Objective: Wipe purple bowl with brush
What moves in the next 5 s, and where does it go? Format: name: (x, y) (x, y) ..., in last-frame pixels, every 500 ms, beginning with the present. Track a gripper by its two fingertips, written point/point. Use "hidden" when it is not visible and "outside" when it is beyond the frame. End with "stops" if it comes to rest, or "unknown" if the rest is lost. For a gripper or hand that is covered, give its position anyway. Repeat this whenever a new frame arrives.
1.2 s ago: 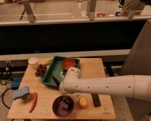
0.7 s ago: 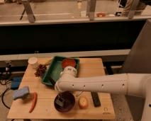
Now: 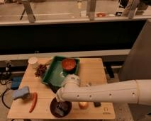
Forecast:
purple bowl: (61, 107) (61, 107) (60, 106) (59, 106) (58, 106) (59, 106) (61, 105) (60, 102) (58, 103) (58, 105) (59, 106)
brush with black handle: (57, 100) (62, 95) (58, 96) (54, 97) (51, 99) (56, 95) (58, 92) (51, 92) (50, 93) (54, 94) (59, 95)
robot's right gripper: (59, 99)/(58, 100) (64, 96)/(63, 96) (61, 93)/(60, 93) (52, 94)/(51, 94) (54, 99)/(53, 99) (61, 97)/(60, 97) (60, 91)/(59, 92) (52, 91)/(52, 92) (52, 95)/(51, 96) (59, 98)/(58, 98) (61, 94)/(60, 95)

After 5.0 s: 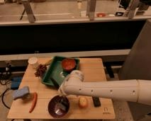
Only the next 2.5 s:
purple bowl: (59, 106) (61, 103) (61, 103) (59, 105) stops
brush with black handle: (59, 95) (55, 93) (51, 94) (54, 98) (53, 95) (52, 93)
robot's right gripper: (61, 94)/(60, 95) (58, 93)/(57, 93) (54, 93)/(53, 94) (56, 97)/(55, 98) (60, 95)/(60, 96) (55, 91)/(54, 92)

